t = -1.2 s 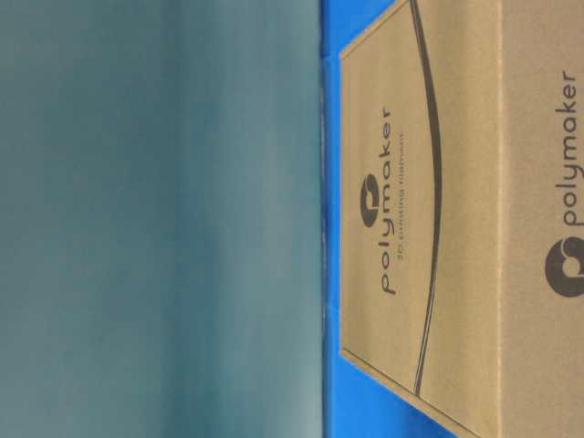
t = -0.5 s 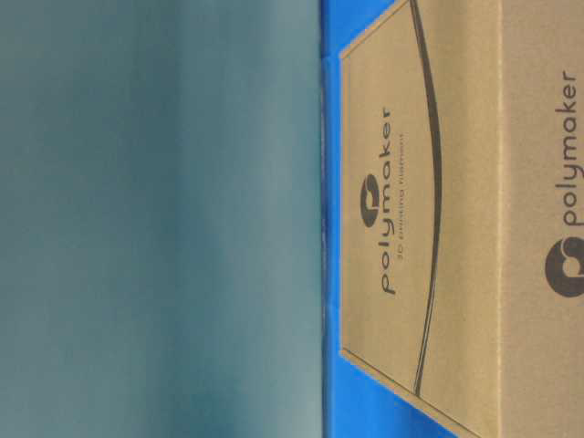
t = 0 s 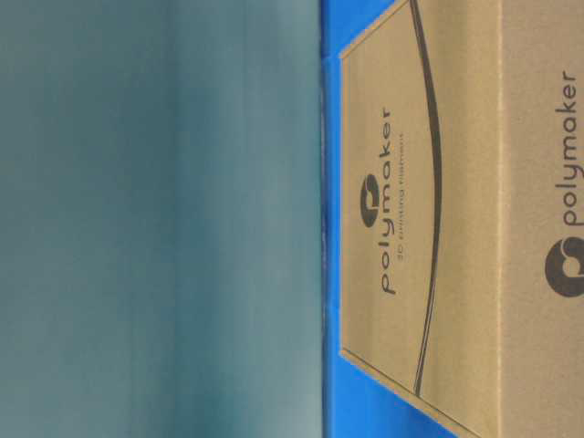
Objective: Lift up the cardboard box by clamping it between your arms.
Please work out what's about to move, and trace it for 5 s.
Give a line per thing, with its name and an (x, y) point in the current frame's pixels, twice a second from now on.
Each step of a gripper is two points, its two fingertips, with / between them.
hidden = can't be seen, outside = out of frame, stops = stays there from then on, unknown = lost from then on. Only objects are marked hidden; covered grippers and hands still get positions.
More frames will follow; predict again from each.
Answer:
brown Polymaker cardboard box: (484, 215) (484, 215) (484, 215) (484, 215) (484, 219) (478, 222) (428, 219) (327, 212) (160, 213) (58, 212) (24, 206)
left gripper: outside outside (416, 430)/(456, 436) (421, 411)/(459, 436) (427, 399)/(463, 434) (425, 396)/(458, 430) (365, 400)/(384, 431) (265, 400)/(275, 433) outside outside outside
right gripper: outside outside outside outside (434, 27)/(465, 0) (431, 25)/(460, 0) (372, 20)/(390, 0) (277, 11)/(286, 0) outside outside outside

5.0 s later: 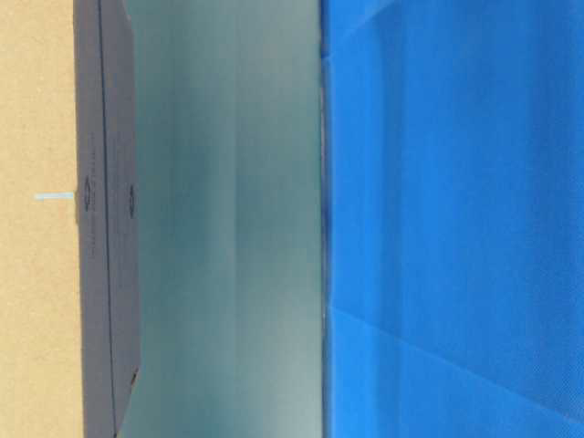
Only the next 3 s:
brown Polymaker cardboard box: (23, 206) (147, 201) (290, 198) (401, 203) (460, 212) (483, 215) (485, 214)
left gripper: outside outside (235, 378)/(250, 419) (328, 375)/(355, 412) (381, 379)/(416, 416) (414, 383)/(452, 420) (426, 402)/(465, 436)
right gripper: outside outside outside (335, 12)/(356, 0) (395, 23)/(423, 0) (429, 21)/(463, 0) (438, 0)/(471, 0)

